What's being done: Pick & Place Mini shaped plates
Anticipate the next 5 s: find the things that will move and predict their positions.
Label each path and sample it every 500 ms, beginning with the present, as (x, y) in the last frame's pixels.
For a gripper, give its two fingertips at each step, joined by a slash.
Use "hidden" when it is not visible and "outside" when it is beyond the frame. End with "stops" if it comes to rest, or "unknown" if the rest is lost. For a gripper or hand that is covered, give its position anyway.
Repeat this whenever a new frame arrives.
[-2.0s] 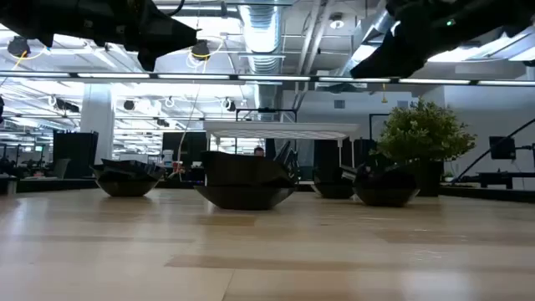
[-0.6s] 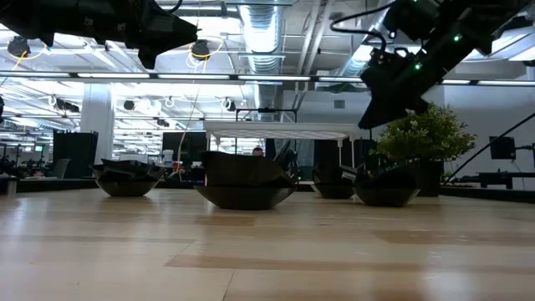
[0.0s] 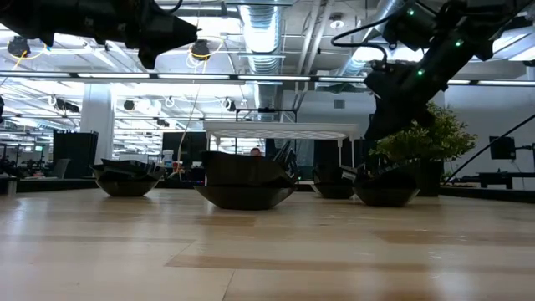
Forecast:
robot's right gripper: (366, 139)/(370, 141) (360, 158)/(363, 158) (353, 156)/(356, 156) (353, 159)/(357, 160) (354, 154)/(358, 155) (353, 154)/(360, 156) (351, 166)/(359, 166) (352, 167)/(359, 167) stops

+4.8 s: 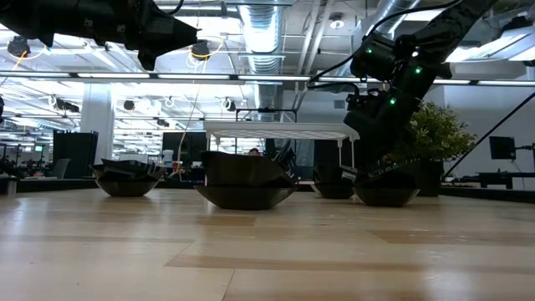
mini black plate: (334, 174) (334, 174) (334, 174) (334, 174) (334, 174) (334, 174) (337, 174) (342, 170) (344, 161) (332, 143) (322, 103)
robot's right gripper: (356, 169)/(359, 169) (357, 168)/(357, 168) (353, 166)/(356, 166) (354, 169)/(359, 169) (353, 169)/(358, 170) (357, 171)/(361, 172) (359, 171)/(359, 171) (355, 168)/(355, 168) (348, 152)/(348, 152) (338, 132)/(338, 132) (333, 92)/(333, 92)

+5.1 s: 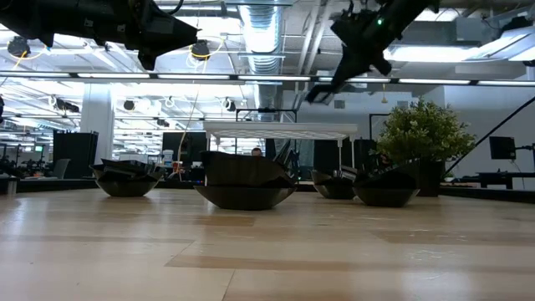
mini black plate: (320, 94) (327, 100) (327, 105) (328, 110) (329, 114) (332, 119) (334, 123) stops
robot's left gripper: (195, 77)/(194, 72) (195, 76)/(194, 72) (195, 76)/(194, 72) (195, 76)/(194, 72) (195, 76)/(194, 72) (195, 76)/(194, 72) (195, 76)/(194, 72) (195, 76)/(194, 71) (195, 71)/(195, 67) stops
robot's right gripper: (333, 82)/(333, 82) (338, 91)/(338, 91) (339, 100)/(340, 100) (338, 101)/(338, 101) (341, 109)/(342, 109) (341, 109)/(341, 109) (340, 109)/(344, 110) (348, 69)/(352, 70) (370, 88)/(370, 90) (347, 111)/(346, 109) (341, 147)/(337, 145)

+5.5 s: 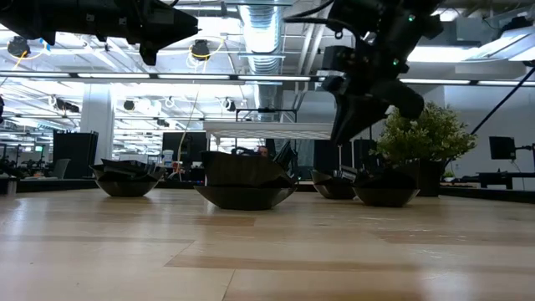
robot's right gripper: (336, 144)/(333, 142) (346, 149)/(342, 148) (348, 149)/(342, 149) (348, 159)/(340, 159) (350, 177)/(340, 175) (349, 177)/(342, 175) (349, 177)/(345, 176) (343, 161)/(340, 160) (348, 169)/(338, 167) (352, 181)/(340, 178) (350, 180)/(345, 179)

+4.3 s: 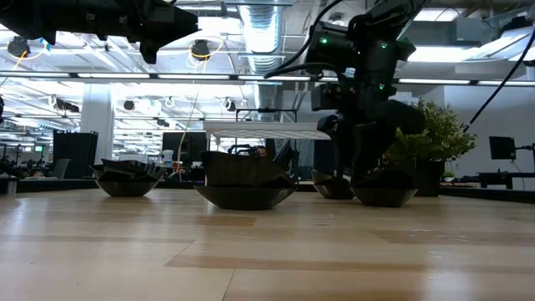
mini black plate: (362, 177) (362, 177) (362, 177) (362, 177) (362, 177) (362, 177) (363, 177) (362, 172) (359, 164) (358, 154) (350, 127)
robot's right gripper: (353, 182)/(339, 179) (351, 180)/(344, 179) (349, 180)/(345, 179) (350, 180)/(346, 180) (350, 180)/(346, 180) (350, 180)/(346, 180) (350, 180)/(347, 180) (346, 171)/(345, 171) (342, 156)/(342, 156) (342, 145)/(342, 145) (341, 121)/(341, 121)

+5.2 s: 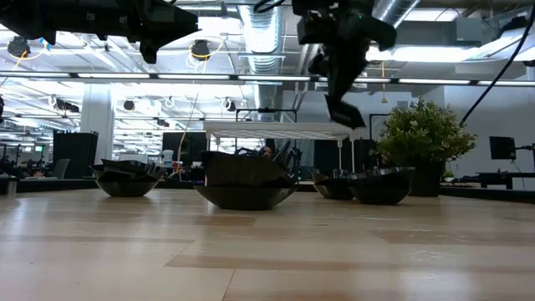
mini black plate: (345, 113) (322, 92) (334, 104) (336, 110) (337, 114) (339, 115) (339, 115) (338, 120) stops
robot's left gripper: (196, 65)/(195, 60) (196, 65)/(195, 60) (196, 65)/(195, 60) (196, 65)/(195, 60) (196, 65)/(195, 60) (196, 65)/(195, 60) (196, 65)/(195, 60) (196, 65)/(195, 60) (196, 65)/(195, 60) (194, 77)/(193, 73) (209, 80)/(206, 78)
robot's right gripper: (333, 104)/(332, 105) (325, 88)/(325, 88) (338, 102)/(339, 102) (339, 108)/(339, 108) (344, 111)/(345, 111) (346, 112)/(346, 113) (346, 112)/(347, 113) (344, 112)/(348, 113) (346, 101)/(350, 102) (349, 62)/(352, 63) (348, 75)/(347, 76)

